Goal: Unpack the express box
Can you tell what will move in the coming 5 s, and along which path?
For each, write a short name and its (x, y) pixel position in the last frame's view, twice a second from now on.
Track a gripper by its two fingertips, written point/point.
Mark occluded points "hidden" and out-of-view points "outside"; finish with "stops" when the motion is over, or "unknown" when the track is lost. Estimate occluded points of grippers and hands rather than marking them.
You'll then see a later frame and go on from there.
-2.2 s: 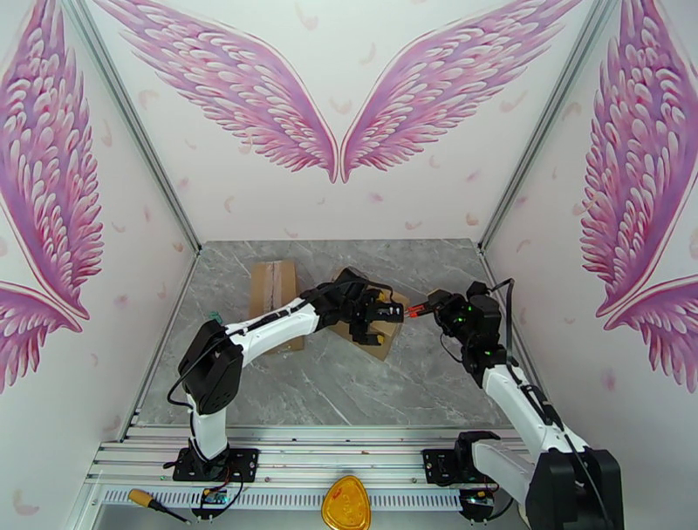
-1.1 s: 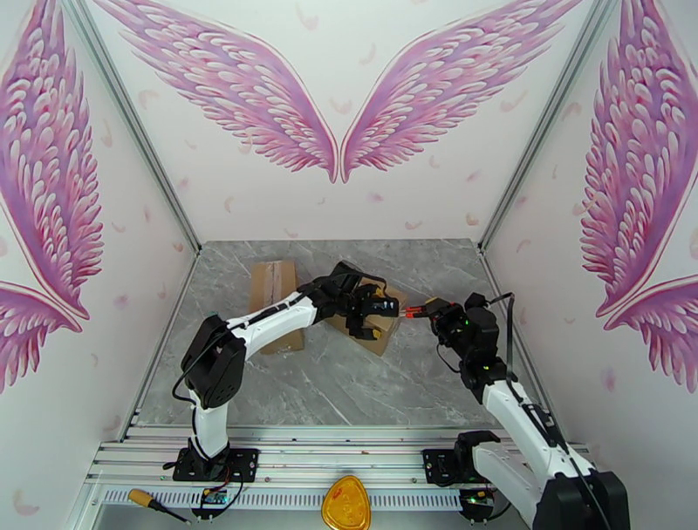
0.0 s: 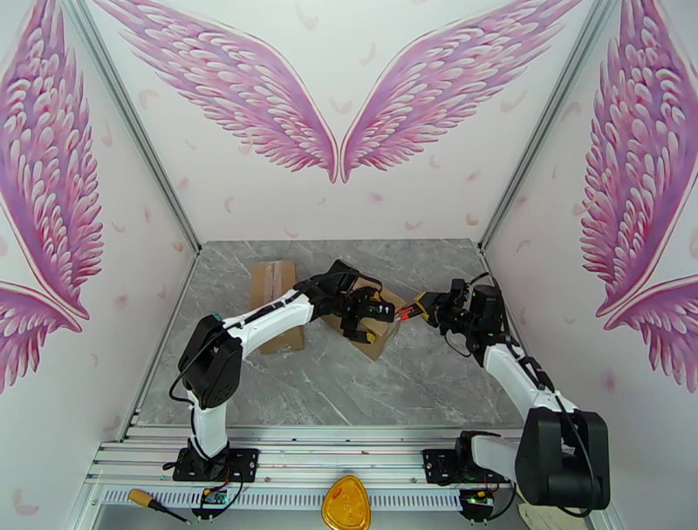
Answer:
brown cardboard box: (362, 313) (371, 313) (378, 315) (381, 317) (384, 319) (389, 320) (393, 320) (388, 313) (374, 297) stops
red and black utility knife: (416, 310) (429, 322) (438, 332) (441, 337) (443, 335) (447, 334) (451, 332) (457, 347) (454, 349) (445, 334) (425, 310)
left gripper: (373, 339)/(380, 297) (385, 341)/(390, 297) (393, 342)/(395, 299) (393, 346)/(397, 301) (394, 347)/(398, 302) (395, 348)/(399, 302) (399, 344)/(401, 300) (401, 335)/(401, 299) (396, 318)/(394, 290) (387, 311)/(385, 286) (371, 299)/(369, 285)
right gripper: (419, 312)/(414, 304) (431, 326)/(430, 317) (438, 336)/(441, 327) (441, 341)/(443, 333) (444, 339)/(445, 331) (451, 339)/(450, 330) (455, 336)/(455, 327) (457, 350)/(459, 342) (454, 353)/(455, 345) (443, 337)/(444, 330) (423, 314)/(421, 306)

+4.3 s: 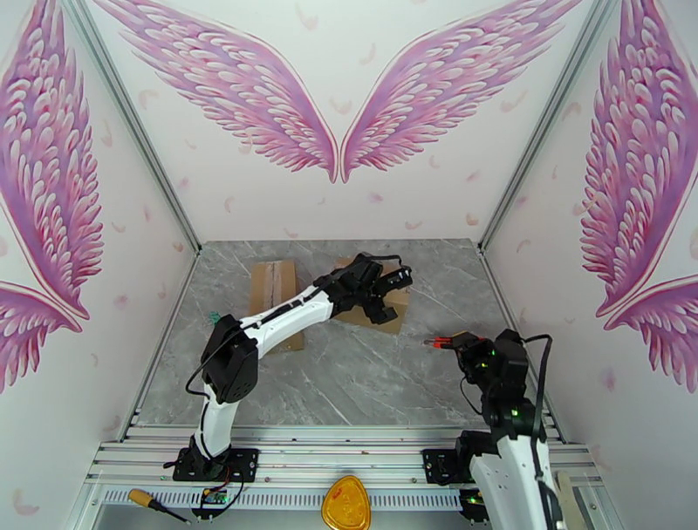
brown cardboard box: (372, 296) (372, 293) (373, 290) (380, 291) (386, 291) (381, 298) (366, 313) (353, 328) stops
red and black utility knife: (453, 343) (433, 320) (413, 296) (418, 294) (423, 292) (411, 265) (399, 261) (400, 266) (432, 288) (426, 309) (425, 310)
left gripper: (394, 316)/(392, 287) (377, 304)/(376, 286) (361, 292)/(360, 285) (364, 285)/(363, 278) (366, 278)/(366, 270) (378, 315)/(380, 308) (376, 330)/(374, 308) (370, 335)/(363, 295) (364, 332)/(361, 284) (363, 347)/(372, 299) (365, 349)/(373, 302)
right gripper: (452, 347)/(453, 339) (431, 323)/(430, 316) (411, 300)/(408, 292) (416, 297)/(412, 290) (420, 294)/(417, 287) (404, 275)/(402, 267) (395, 269)/(392, 261) (399, 271)/(396, 263) (431, 293)/(428, 285) (428, 312)/(426, 304) (427, 313)/(424, 306)

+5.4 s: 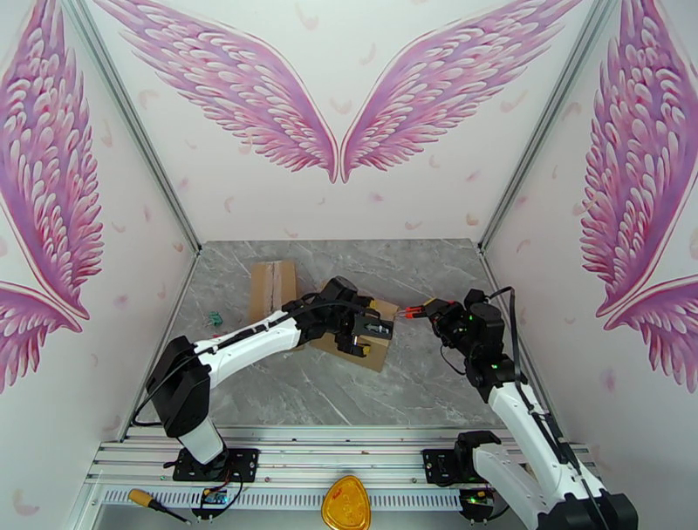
brown cardboard box: (353, 326) (357, 324) (358, 323) (358, 323) (361, 325) (366, 325) (369, 322) (366, 318) (359, 315) (353, 312) (353, 312)
red and black utility knife: (424, 311) (425, 310) (422, 311) (419, 314) (422, 318) (430, 325) (437, 332) (439, 330) (437, 322) stops
left gripper: (368, 351)/(374, 304) (374, 349)/(378, 303) (377, 349)/(381, 306) (376, 349)/(380, 307) (377, 348)/(380, 307) (384, 345)/(385, 305) (389, 343)/(389, 303) (387, 336)/(381, 296) (379, 326)/(366, 285) (369, 318)/(352, 280) (348, 314)/(344, 296)
right gripper: (425, 314)/(423, 306) (426, 313)/(424, 306) (423, 314)/(420, 307) (422, 318)/(418, 309) (426, 322)/(422, 313) (434, 328)/(431, 319) (441, 336)/(439, 326) (442, 334)/(440, 325) (440, 326)/(437, 318) (440, 316)/(437, 308) (447, 299)/(449, 289)

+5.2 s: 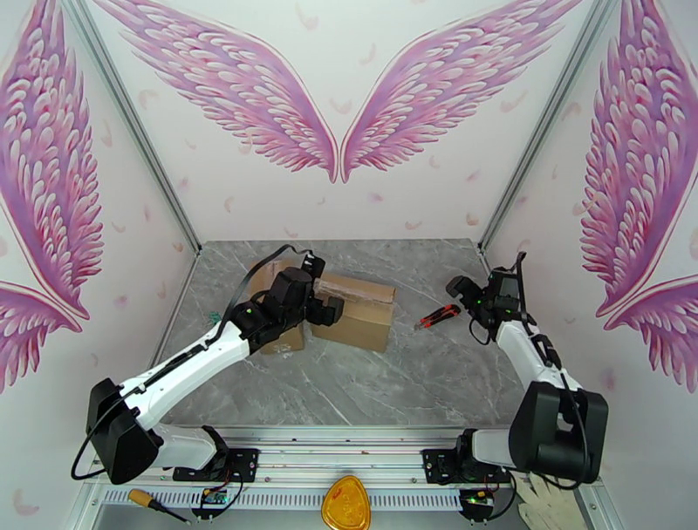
brown cardboard box: (353, 312) (358, 309) (363, 306) (367, 303) (364, 303) (361, 303) (354, 301) (345, 301) (336, 300) (330, 300) (329, 300)
left gripper: (339, 313)/(341, 302) (351, 300)/(353, 290) (363, 287)/(364, 278) (372, 280)/(373, 271) (369, 293)/(370, 285) (365, 304)/(367, 297) (358, 303)/(361, 298) (348, 299)/(352, 294) (338, 295)/(343, 290) (329, 290)/(335, 285) (329, 293)/(335, 288)
right gripper: (449, 292)/(454, 281) (426, 302)/(429, 292) (403, 311)/(405, 302) (383, 318)/(384, 309) (381, 313)/(382, 305) (377, 309)/(378, 302) (370, 306)/(371, 299) (361, 304)/(362, 296) (353, 302)/(354, 294) stops

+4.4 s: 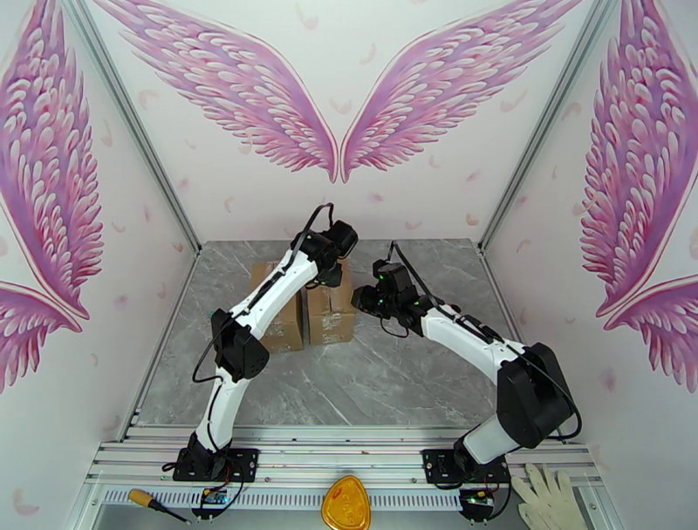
brown cardboard box: (330, 300) (329, 300) (328, 300) (334, 301) (341, 303) (344, 303) (345, 303) stops
left gripper: (329, 289)/(335, 285) (329, 292)/(335, 288) (329, 295)/(335, 291) (337, 295)/(342, 290) (345, 295)/(351, 289) (352, 291)/(357, 284) (350, 294)/(356, 289) (348, 300)/(354, 295) (349, 302)/(355, 298) stops

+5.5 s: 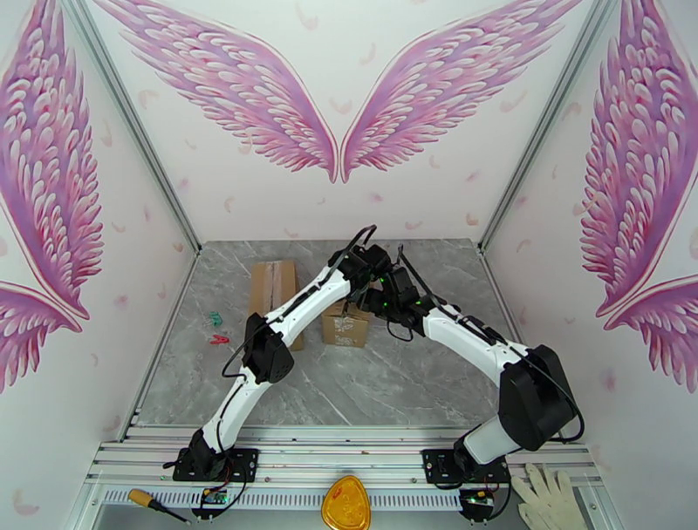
brown teddy bear: hidden (348, 299) (352, 299) (356, 300) (357, 300) (357, 300) (357, 300) (357, 300) (358, 299) (358, 298) (359, 277)
left gripper: (352, 308)/(358, 303) (347, 294)/(352, 290) (347, 290)/(350, 284) (347, 286)/(348, 278) (342, 284)/(342, 276) (336, 283)/(336, 275) stops
right gripper: (360, 305)/(361, 298) (357, 303)/(358, 296) (360, 298)/(361, 290) (364, 293)/(364, 285) (375, 291)/(375, 282) (381, 285)/(382, 276) (361, 273)/(363, 265) (346, 303)/(357, 299) (347, 303)/(361, 299) (348, 303)/(358, 300) (354, 283)/(359, 274)

